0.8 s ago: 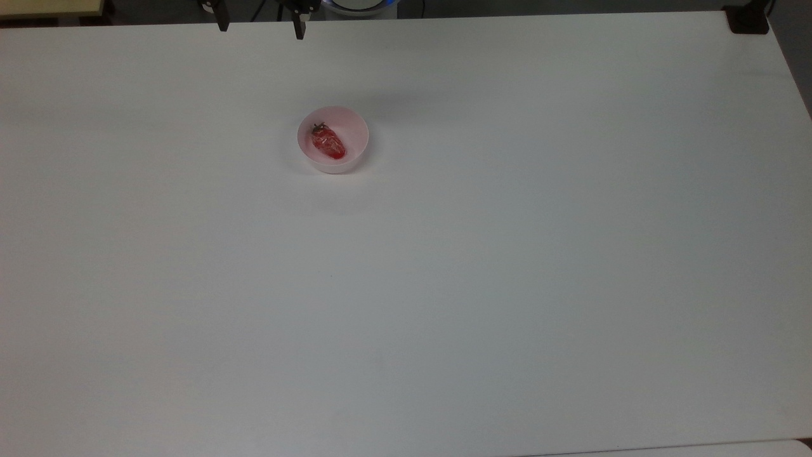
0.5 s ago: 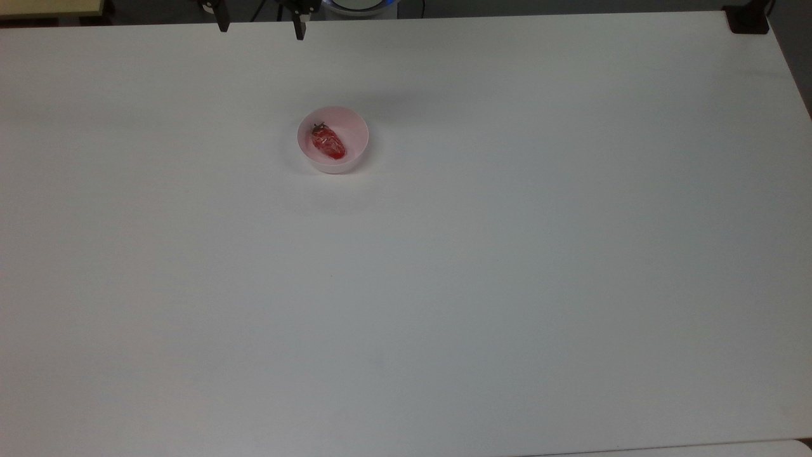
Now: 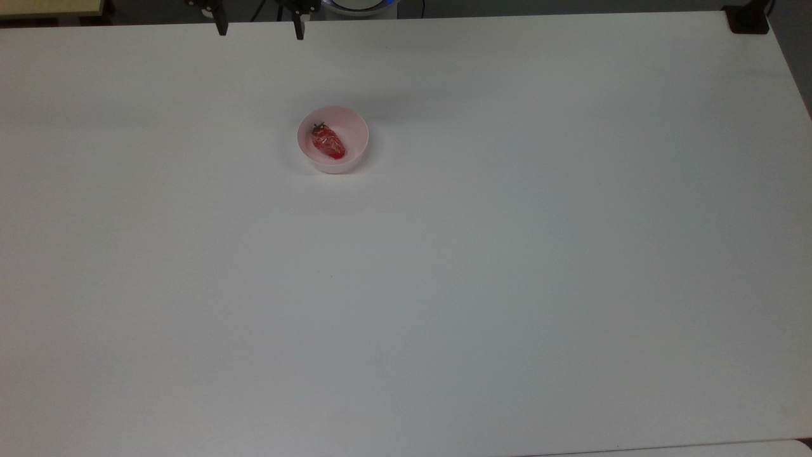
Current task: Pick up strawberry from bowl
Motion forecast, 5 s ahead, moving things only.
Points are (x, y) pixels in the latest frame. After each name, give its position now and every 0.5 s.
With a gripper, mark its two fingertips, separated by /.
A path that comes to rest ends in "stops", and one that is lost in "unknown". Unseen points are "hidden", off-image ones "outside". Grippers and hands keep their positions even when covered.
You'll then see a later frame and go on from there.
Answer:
red strawberry: (327, 141) (327, 141) (327, 141) (327, 141) hidden hidden (265, 140) (247, 166) (235, 190) stops
gripper: (228, 32)/(296, 36) (237, 75)/(294, 57) (300, 119)/(332, 97) (324, 149)/(354, 129) (317, 159)/(342, 143) (320, 147)/(338, 137) (281, 144)/(302, 136) (220, 171)/(244, 168) (217, 197)/(252, 196) (191, 129)/(253, 136) (228, 15)/(294, 30)

